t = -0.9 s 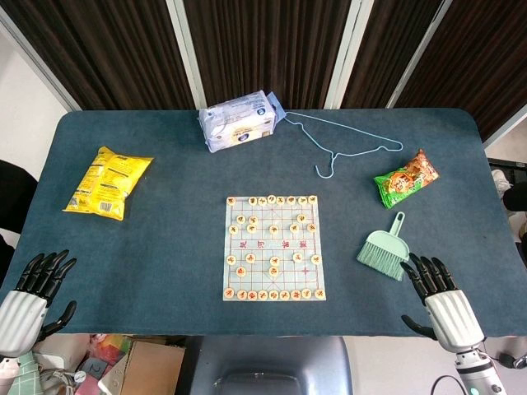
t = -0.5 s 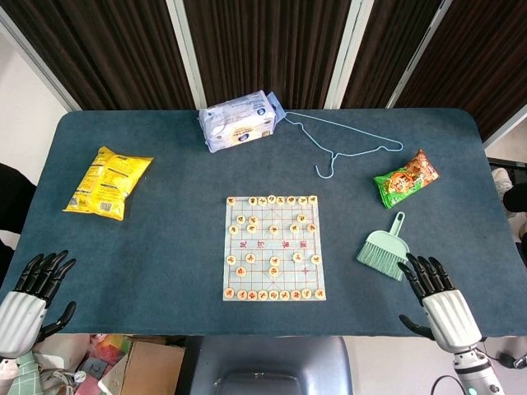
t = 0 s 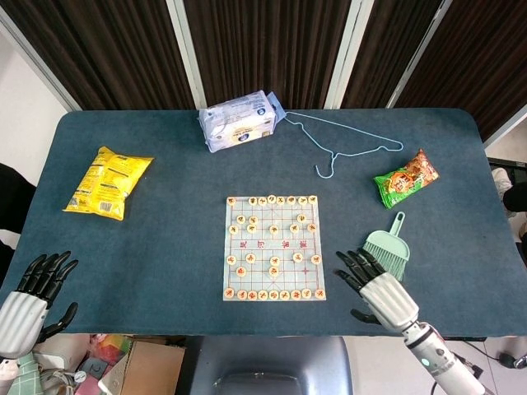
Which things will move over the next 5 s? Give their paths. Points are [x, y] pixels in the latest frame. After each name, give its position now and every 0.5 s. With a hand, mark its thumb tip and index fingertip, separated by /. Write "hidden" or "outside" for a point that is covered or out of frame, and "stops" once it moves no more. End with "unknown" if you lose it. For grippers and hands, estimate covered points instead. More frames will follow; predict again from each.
round wooden xiangqi piece with red character: [306, 294] [306, 294] [306, 294] [306, 294] [306, 294] [306, 294] [306, 282] [299, 272] stops
left robot hand: [76, 303]/[77, 261] [73, 305]/[75, 263] [72, 306]/[74, 263] [72, 306]/[73, 263] [72, 306]/[72, 263] [71, 305]/[72, 263] [70, 305]/[71, 263] [69, 304]/[69, 262] stops
right robot hand: [352, 311]/[337, 272] [321, 310]/[306, 282] [312, 303]/[301, 284] [311, 301]/[303, 285] [309, 300]/[302, 288] [308, 300]/[302, 289] [306, 290]/[301, 276] [299, 279]/[295, 266] [299, 278]/[291, 260] [326, 286]/[317, 254] [365, 300]/[358, 250]

